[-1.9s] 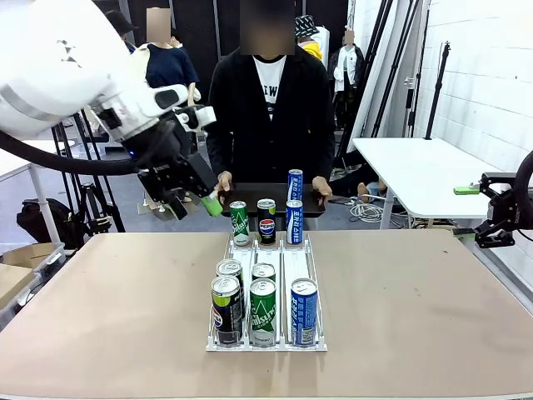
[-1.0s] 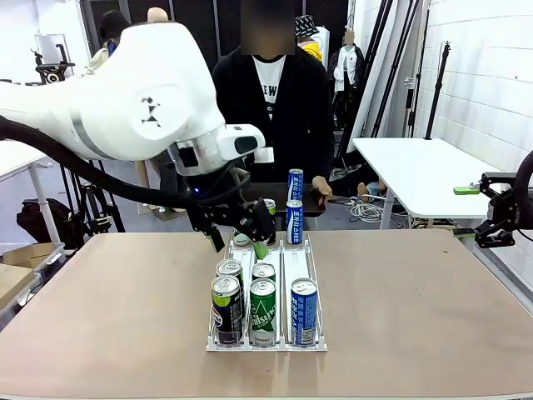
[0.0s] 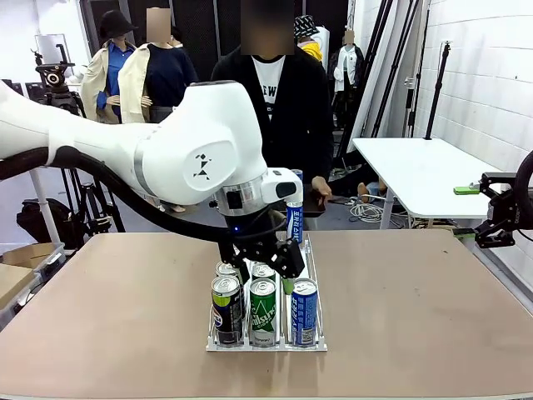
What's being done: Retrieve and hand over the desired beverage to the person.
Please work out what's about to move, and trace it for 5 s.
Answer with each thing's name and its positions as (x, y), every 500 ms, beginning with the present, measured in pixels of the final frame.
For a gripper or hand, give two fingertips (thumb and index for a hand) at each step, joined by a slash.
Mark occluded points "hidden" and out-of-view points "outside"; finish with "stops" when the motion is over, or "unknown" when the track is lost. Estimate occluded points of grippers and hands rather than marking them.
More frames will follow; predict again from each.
robot's left gripper: (289, 291)/(248, 281) (292, 288)/(253, 277) (289, 289)/(251, 279) (285, 288)/(248, 278) (283, 293)/(246, 282) (282, 299)/(246, 289) (282, 300)/(246, 289) (282, 300)/(246, 289) (282, 300)/(246, 289) (282, 301)/(249, 290) (280, 302)/(257, 294)

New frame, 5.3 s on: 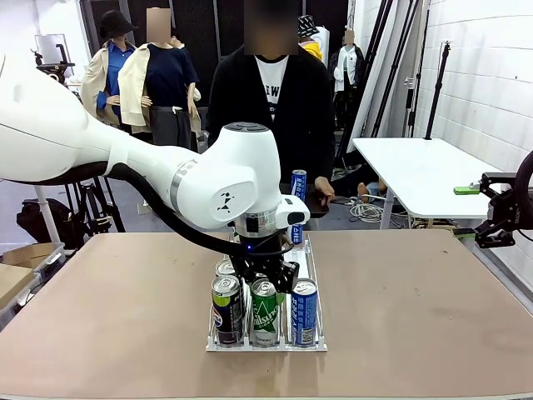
green Chilsung Cider can: (265, 312) (265, 312) (266, 290) (263, 261) (241, 220) (200, 191) (152, 170) (120, 173) (106, 192) (102, 198) (102, 198)
green Chilsung Cider can: (264, 294) (264, 294) (264, 297) (262, 304) (262, 312) stops
robot's left gripper: (280, 302)/(257, 294) (279, 302)/(257, 294) (279, 296)/(256, 288) (282, 249)/(258, 243) (257, 202)/(232, 197) (216, 177)/(193, 174) (161, 149)/(138, 147) (129, 158)/(106, 156) (112, 181)/(90, 180) stops

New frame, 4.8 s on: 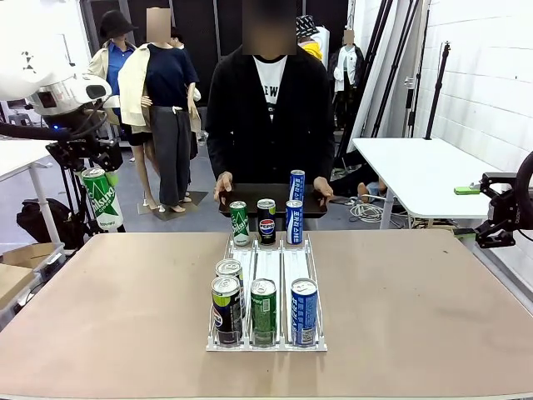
green Chilsung Cider can: (102, 198) (102, 198) (102, 198) (102, 198) (102, 198) (102, 198) (107, 195) (131, 176) (154, 158) (178, 156) (204, 166)
dark brown serving tray: (272, 201) (272, 199) (270, 179) (271, 192) (273, 204) (272, 218) (268, 231) (265, 230) stops
blue Pocari Sweat can: (297, 190) (295, 188) (294, 167) (301, 176) (309, 186) (312, 198) (309, 210) stops
hand on the left: (228, 190)/(216, 199) (227, 188)/(215, 198) (224, 166)/(211, 180) (216, 175)/(200, 191) (208, 184)/(190, 202) (200, 197)/(180, 215) (193, 212)/(174, 229) (186, 213)/(172, 227) (179, 214)/(170, 226) stops
hand on the right: (326, 195)/(332, 199) (325, 193)/(331, 198) (326, 169)/(330, 176) (337, 181)/(344, 187) (349, 192)/(357, 199) (356, 205)/(366, 211) (356, 217)/(365, 222) stops
robot's left gripper: (113, 184)/(91, 183) (113, 184)/(91, 183) (113, 184)/(91, 183) (113, 184)/(91, 183) (113, 184)/(91, 183) (113, 184)/(91, 183) (113, 182)/(90, 182) (114, 154)/(90, 155) (154, 138)/(131, 138) (200, 137)/(179, 135) (226, 148)/(206, 145)

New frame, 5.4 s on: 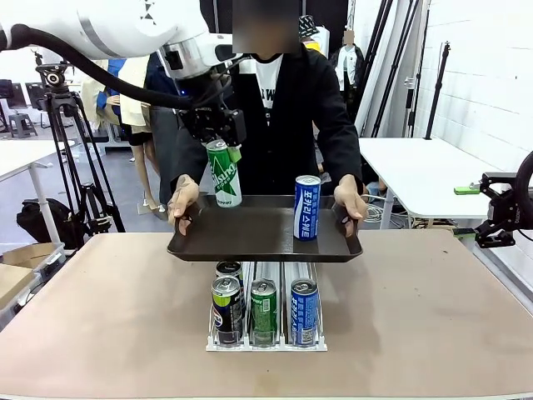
green Chilsung Cider can: (224, 173) (226, 188) (227, 199) (226, 203) (226, 204) (227, 204) stops
robot's left gripper: (236, 161)/(217, 157) (241, 176)/(222, 171) (240, 187)/(221, 182) (239, 191)/(220, 186) (239, 192)/(220, 186) (244, 179)/(214, 171) (241, 169)/(210, 160) stops

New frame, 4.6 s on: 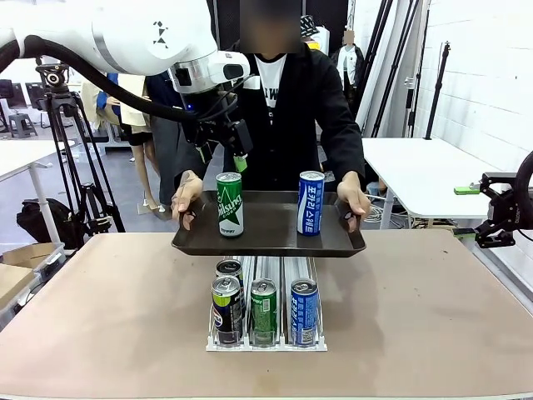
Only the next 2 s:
green Chilsung Cider can: (230, 204) (231, 204) (232, 201) (243, 164) (281, 136)
dark brown serving tray: (268, 223) (269, 223) (270, 220) (277, 184) (307, 152)
blue Pocari Sweat can: (311, 203) (311, 203) (311, 200) (314, 165) (335, 137)
hand on the left: (182, 210)/(175, 220) (182, 210)/(176, 220) (183, 207)/(177, 217) (200, 171)/(193, 180) (245, 142)/(242, 157)
hand on the right: (359, 211)/(366, 217) (359, 211)/(367, 217) (359, 208)/(367, 214) (355, 174)/(362, 180) (360, 143)/(367, 150)
robot's left gripper: (241, 169)/(210, 161) (241, 170)/(210, 161) (207, 143)/(174, 142) (151, 124)/(122, 137) (95, 131)/(68, 154)

